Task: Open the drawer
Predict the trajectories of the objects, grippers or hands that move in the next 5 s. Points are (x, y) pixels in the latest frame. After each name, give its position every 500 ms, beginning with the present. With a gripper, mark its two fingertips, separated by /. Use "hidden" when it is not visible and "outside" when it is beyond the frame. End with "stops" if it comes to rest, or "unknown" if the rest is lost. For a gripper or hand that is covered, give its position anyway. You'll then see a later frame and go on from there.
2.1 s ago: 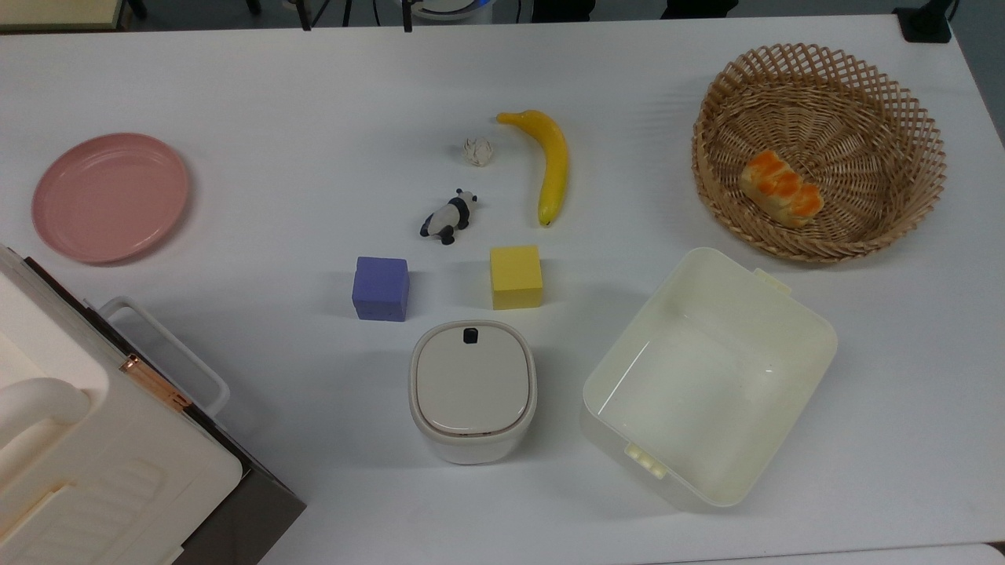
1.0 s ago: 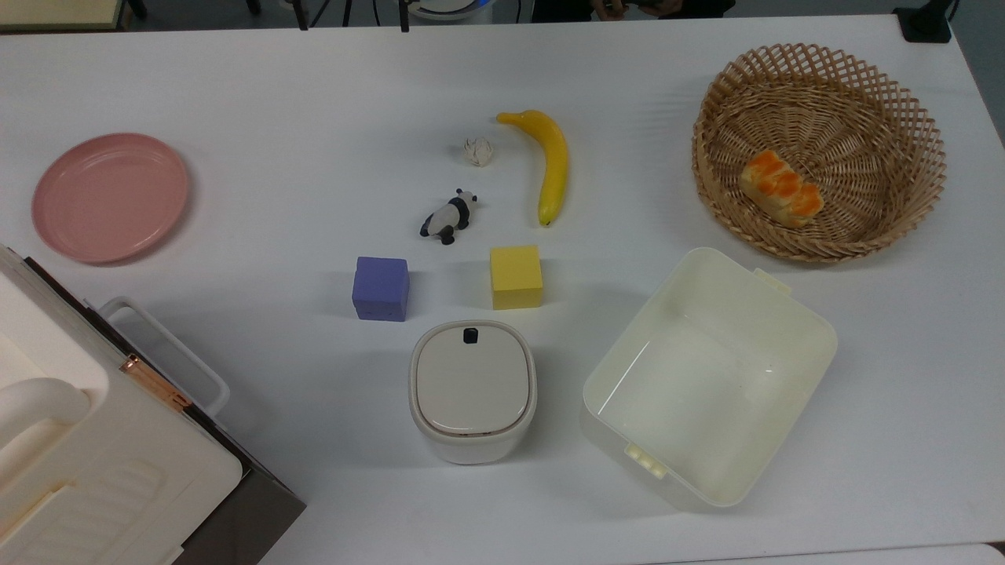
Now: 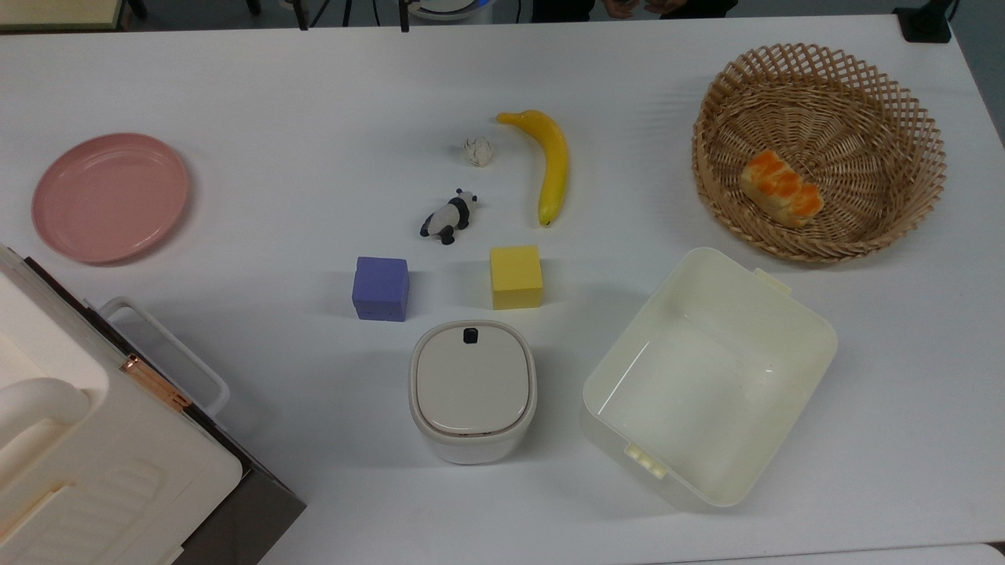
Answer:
gripper: (312, 25)/(403, 27) (315, 27)/(405, 28) (317, 33)/(407, 27) (322, 72)/(406, 48) (303, 165)/(383, 137) (235, 244)/(311, 214) (189, 297)/(262, 269) (166, 337)/(231, 313) (157, 341)/(218, 319) (160, 348)/(187, 339) (162, 348)/(175, 344)

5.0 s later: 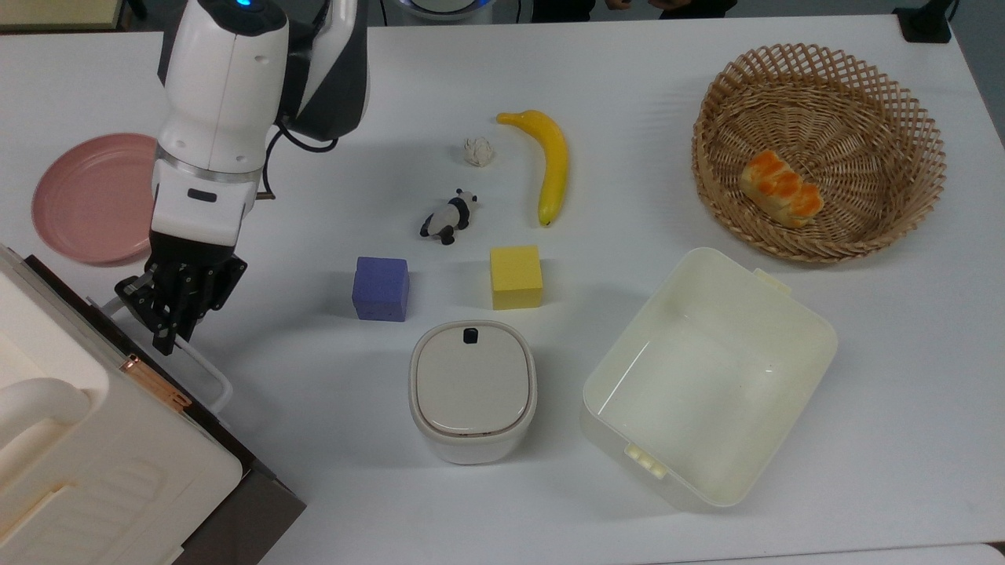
wooden drawer with white handle: (107, 395) (126, 377) (171, 340) (188, 326) stops
gripper: (162, 348)/(175, 344) (183, 332)/(195, 328) (232, 293)/(244, 289) (251, 280)/(263, 275) (230, 260)/(286, 242) (286, 208)/(351, 185) (346, 160)/(421, 141) (371, 104)/(454, 98) (377, 58)/(464, 56) (373, 38)/(461, 39) (370, 38)/(458, 39)

